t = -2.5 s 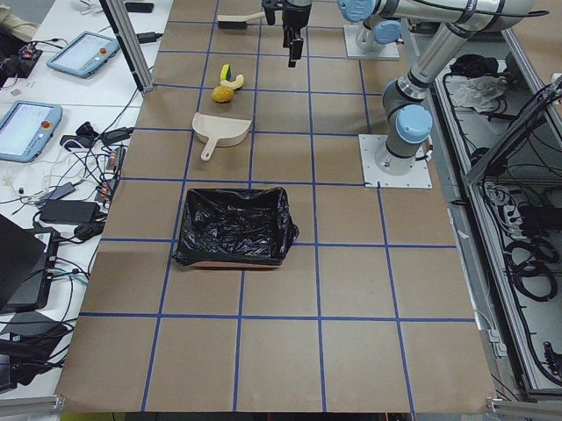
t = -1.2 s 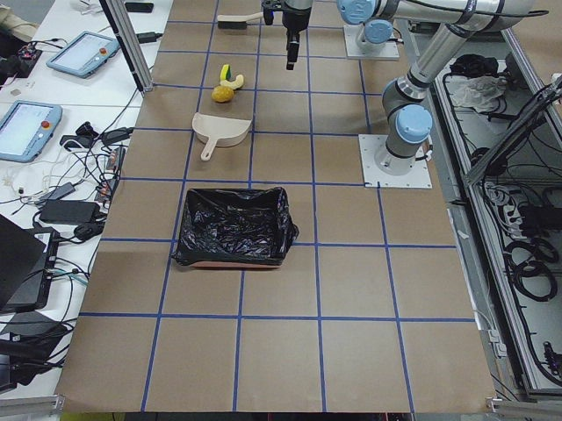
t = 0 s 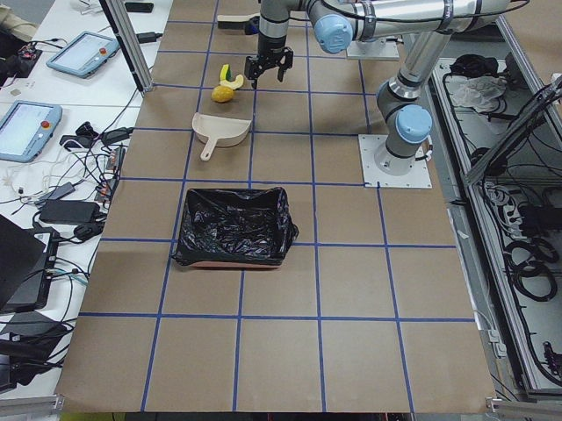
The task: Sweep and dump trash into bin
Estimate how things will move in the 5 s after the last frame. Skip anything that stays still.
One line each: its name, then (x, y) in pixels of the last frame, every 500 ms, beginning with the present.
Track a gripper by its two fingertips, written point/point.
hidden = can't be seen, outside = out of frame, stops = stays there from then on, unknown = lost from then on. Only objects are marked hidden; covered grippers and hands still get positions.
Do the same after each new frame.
beige hand brush with black bristles: (240, 20) (240, 20) (240, 20) (240, 20) (240, 20) (239, 20) (236, 20) (233, 21) (230, 35) (233, 46) (237, 57)
robot's left gripper: (256, 89)/(280, 81) (225, 100)/(252, 101) (207, 110)/(232, 113) (201, 129)/(226, 130) (202, 142)/(226, 142) (199, 143)/(223, 143) (200, 144)/(222, 144) (199, 145)/(222, 146) (199, 147)/(221, 147) stops
robot's right gripper: (260, 5)/outside (261, 16)/(260, 7) (264, 24)/(264, 15) (263, 23)/(264, 16) (263, 23)/(263, 18) (262, 22)/(263, 18) (261, 20)/(261, 17) (255, 23)/(256, 20) (253, 38)/(254, 35) (256, 51)/(257, 48) (260, 62)/(261, 59)

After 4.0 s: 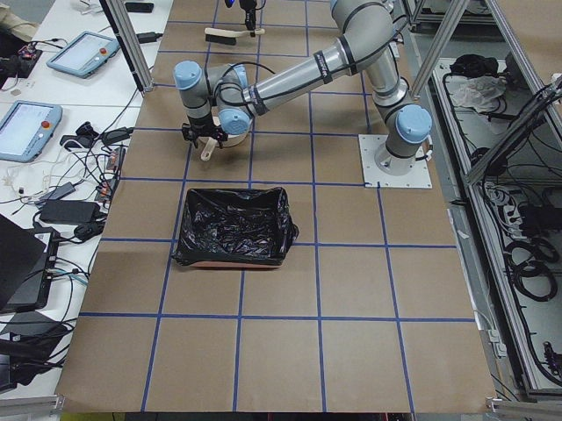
beige hand brush with black bristles: (230, 36) (234, 47) (237, 57) (240, 68) (238, 78) (234, 89) (233, 95) (232, 101) (233, 100) (234, 96) (234, 90)
yellow and green sponge: hidden hidden hidden (226, 73) hidden hidden hidden (218, 117) stops
robot's right gripper: (253, 39)/(254, 36) (256, 51)/(257, 48) (261, 62)/(261, 59) (264, 71)/(265, 68) (262, 81)/(263, 78) (257, 91)/(259, 88) (256, 98)/(258, 95) (253, 109)/(256, 106) (253, 114)/(255, 112) (252, 112)/(255, 109) (255, 100)/(258, 98)

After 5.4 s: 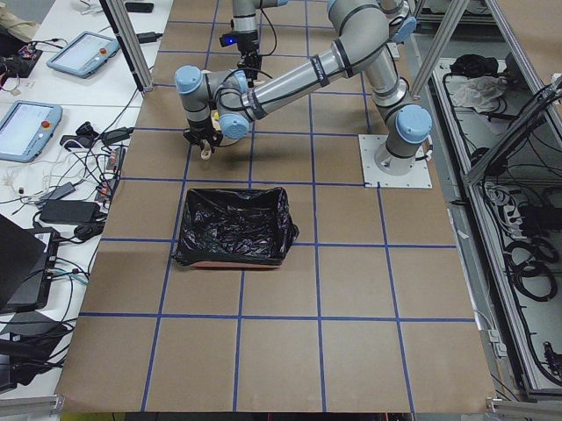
beige hand brush with black bristles: (233, 82) (230, 68) (229, 62) (229, 60) (229, 60) (232, 74) (236, 87) (237, 95) stops
robot's right gripper: (252, 89)/(256, 87) (251, 72)/(254, 69) (254, 72)/(256, 69) (252, 65)/(254, 61) (252, 65)/(254, 62) (257, 76)/(259, 72) (258, 97)/(261, 94) (260, 109)/(262, 106) stops

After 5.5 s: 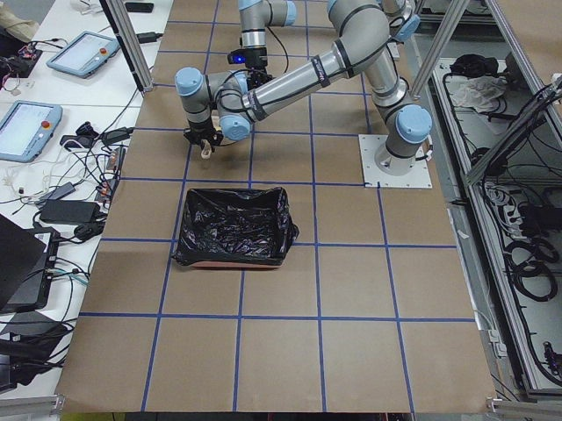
beige dustpan: (216, 131) (219, 133) (222, 136) (237, 151) (252, 167) (255, 185) (255, 203) (255, 220) (248, 221) (239, 224) (232, 226)
beige hand brush with black bristles: (241, 93) (238, 83) (235, 73) (235, 47) (235, 22) (236, 16) stops
orange-yellow toy potato: hidden hidden hidden hidden hidden hidden hidden (240, 197) (239, 197) (232, 201) (228, 203)
yellow and green sponge: (219, 120) (220, 122) (223, 124) (240, 138) (257, 151) (261, 171) (262, 191) (262, 211) (258, 214) (250, 217) hidden
pale curved toy pastry: (221, 127) (223, 129) (226, 133) (241, 148) (257, 164) (258, 185) (257, 206) (255, 226) (250, 227) (243, 230) (245, 229)
robot's left gripper: (205, 150)/(213, 151) (205, 150)/(213, 151) (206, 154)/(215, 155) (215, 166)/(224, 167) (229, 190)/(239, 192) (234, 200)/(245, 204) (222, 218)/(233, 223) (207, 231)/(216, 239) (199, 229)/(208, 237) (189, 229)/(197, 237) (182, 229)/(190, 236)
robot's right gripper: (259, 110)/(264, 109) (255, 104)/(260, 103) (258, 82)/(262, 79) (257, 45)/(259, 42) (258, 23)/(259, 19) (261, 8)/(261, 5) (261, 12)/(261, 9) (262, 15)/(262, 12) stops

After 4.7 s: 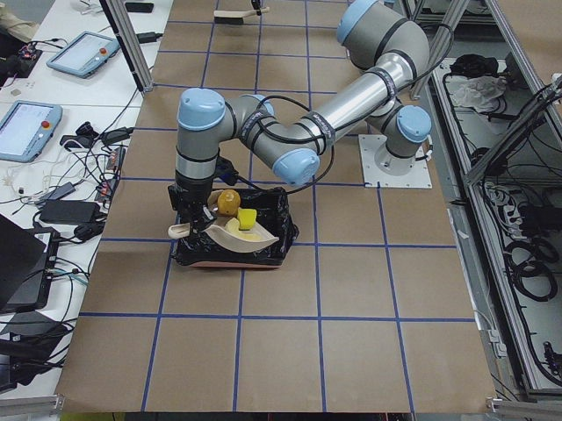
beige dustpan: (234, 225) (231, 226) (227, 227) (226, 223) (229, 203) (232, 183) (234, 158) (226, 132) (218, 122) (211, 126) (207, 129)
orange-yellow toy potato: (228, 203) (228, 204) (228, 205) (229, 206) (237, 207) (245, 208) (252, 209) stops
yellow and green sponge: (247, 218) hidden hidden hidden hidden hidden (241, 246) stops
pale curved toy pastry: (240, 231) (249, 228) (258, 226) (265, 225) stops
robot's left gripper: (185, 229)/(193, 237) (182, 225)/(190, 233) (184, 222)/(191, 230) (175, 213)/(181, 221) (176, 206)/(182, 213) (183, 194)/(190, 202) (196, 162)/(205, 168) (195, 134)/(205, 138) (201, 138)/(211, 139) (204, 146)/(213, 146) (205, 148)/(214, 148)
robot's right gripper: (259, 18)/(260, 15) (258, 18)/(259, 13) (256, 17)/(257, 10) (250, 4)/outside outside outside outside outside outside stops

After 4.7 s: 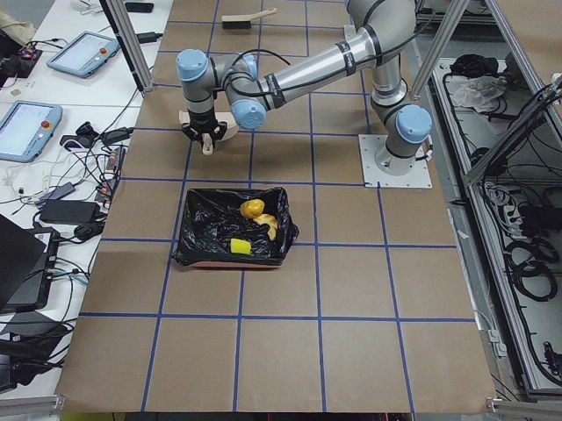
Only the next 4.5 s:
beige dustpan: (208, 127) (206, 131) (210, 130) (215, 128) (217, 132) stops
robot's left gripper: (204, 147)/(214, 146) (204, 150)/(213, 149) (202, 147)/(211, 146) (201, 145)/(210, 146) (205, 147)/(214, 147) (194, 139)/(218, 141) (194, 112)/(220, 112) (210, 82)/(235, 75) (245, 68)/(261, 52) (267, 73)/(274, 55)

